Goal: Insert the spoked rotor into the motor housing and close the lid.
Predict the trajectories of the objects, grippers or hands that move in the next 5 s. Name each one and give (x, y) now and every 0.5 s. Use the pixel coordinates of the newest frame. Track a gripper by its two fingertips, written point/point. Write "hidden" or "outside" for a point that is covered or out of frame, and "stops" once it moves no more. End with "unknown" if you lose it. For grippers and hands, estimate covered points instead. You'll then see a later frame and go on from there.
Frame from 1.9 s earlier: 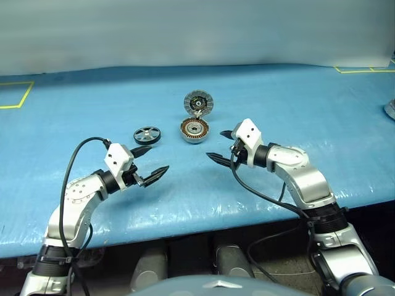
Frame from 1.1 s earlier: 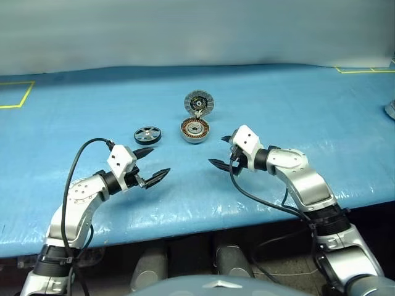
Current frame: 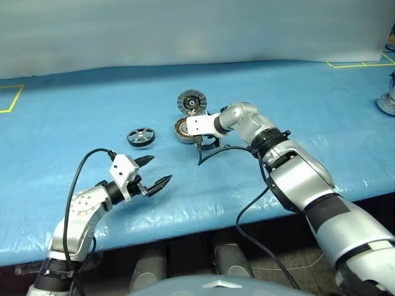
motor housing with copper coils: (189, 130) (189, 130) (189, 130) (189, 130) (189, 134) (190, 155) (188, 160) stops
round hinged metal lid: (192, 102) (192, 102) (192, 102) (193, 103) (196, 109) (199, 131) (195, 133) (190, 133) stops
left gripper: (155, 157)/(172, 175) (154, 159)/(172, 176) (153, 160)/(171, 177) (151, 161)/(170, 179) (151, 161)/(169, 178) (154, 159)/(172, 177) (154, 161)/(172, 178) (155, 160)/(173, 178) (159, 156)/(175, 175) (162, 153)/(177, 174) (163, 154)/(178, 175)
right gripper: (197, 120)/(193, 141) (193, 120)/(191, 142) (193, 122)/(191, 143) (192, 128)/(190, 142) (193, 134)/(190, 146) (196, 155)/(193, 169) (195, 158)/(191, 177) (204, 153)/(196, 172) (228, 146)/(214, 159) (240, 147)/(223, 155) (238, 147)/(225, 151)

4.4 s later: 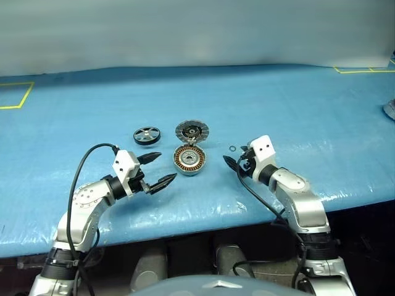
small dark washer ring: (233, 149) (233, 149) (233, 149) (224, 147) (207, 147) (198, 152) (188, 156) stops
left gripper: (162, 153)/(177, 173) (163, 154)/(178, 175) (161, 155)/(177, 175) (160, 158)/(176, 177) (159, 159)/(175, 179) (158, 160)/(174, 180) (157, 161)/(173, 180) stops
right gripper: (240, 147)/(223, 156) (239, 147)/(225, 152) (234, 146)/(225, 149) (226, 145)/(221, 147) (207, 146)/(205, 148) (198, 150)/(196, 153) (188, 154)/(186, 157) (188, 153)/(183, 158) (189, 151)/(183, 157) stops

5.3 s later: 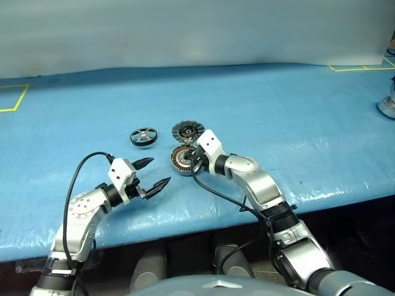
spoked rotor: (143, 136) (145, 135) (146, 134) (146, 134) (147, 134) (145, 135) (145, 137) (147, 138) (154, 140) (165, 141) (181, 145)
left gripper: (154, 158)/(171, 177) (143, 137)/(159, 155) (134, 114)/(142, 130) (146, 120)/(139, 132) (148, 125)/(141, 134) (147, 131)/(141, 139) (146, 133)/(143, 141) (151, 135)/(146, 143) (156, 135)/(152, 146) (165, 136)/(162, 149) (179, 139)/(176, 152)
right gripper: (188, 154)/(186, 156) (185, 149)/(184, 151) (189, 161)/(188, 163) (192, 163)/(191, 165) (193, 163)/(193, 165) (193, 162)/(193, 163) (193, 161)/(192, 163) (195, 158)/(194, 160) (198, 164)/(197, 166) (200, 170)/(199, 172) (198, 169)/(197, 172)

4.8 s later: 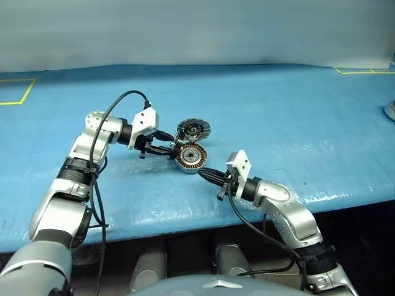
spoked rotor: (178, 144) (186, 147) (185, 148) (191, 153) stops
left gripper: (176, 139)/(173, 152) (183, 139)/(181, 152) (183, 140)/(181, 153) (185, 138)/(183, 157) (184, 133)/(183, 155) (179, 134)/(179, 155) (173, 139)/(176, 159) (172, 140)/(176, 161) (172, 143)/(177, 163) (170, 149)/(177, 168) (168, 152)/(176, 171)
right gripper: (198, 168)/(197, 171) (199, 170)/(197, 173) (199, 171)/(197, 173) (199, 171)/(197, 173) (199, 172)/(197, 174) (201, 171)/(200, 173) (206, 166)/(205, 168) (205, 157)/(203, 159) (202, 147)/(201, 150) (195, 148)/(193, 151) (190, 150)/(187, 153)

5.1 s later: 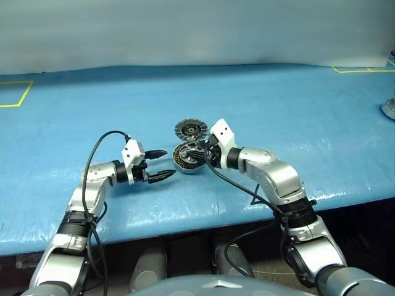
spoked rotor: (193, 154) (194, 154) (188, 148) (187, 148) (186, 149) (187, 152) (187, 155) stops
left gripper: (168, 152)/(176, 171) (167, 154)/(176, 172) (167, 155)/(176, 173) (169, 155)/(177, 173) (169, 155)/(178, 173) (169, 155)/(178, 173) (169, 155)/(178, 173) (168, 156)/(177, 173) (165, 158)/(175, 175) (164, 155)/(174, 173) (161, 160)/(172, 176)
right gripper: (189, 150)/(187, 154) (191, 147)/(189, 150) (185, 142)/(183, 144) (185, 142)/(183, 145) (183, 143)/(181, 145) (184, 146)/(182, 149) (186, 148)/(183, 151) (191, 145)/(186, 151) (208, 140)/(205, 143) (225, 117)/(222, 120) (194, 106)/(192, 107)

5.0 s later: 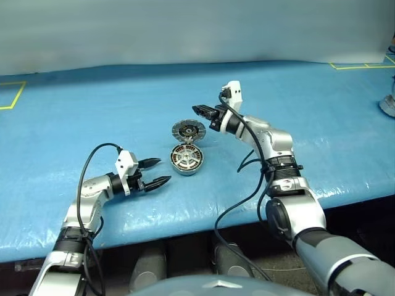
round hinged metal lid: (189, 131) (187, 138) (186, 146) (184, 154) (185, 156) stops
right gripper: (194, 106)/(192, 107) (183, 123)/(181, 125) (184, 136)/(181, 137) (184, 148)/(182, 150) (187, 147)/(180, 154) (188, 146)/(178, 156) (189, 145)/(176, 158) stops

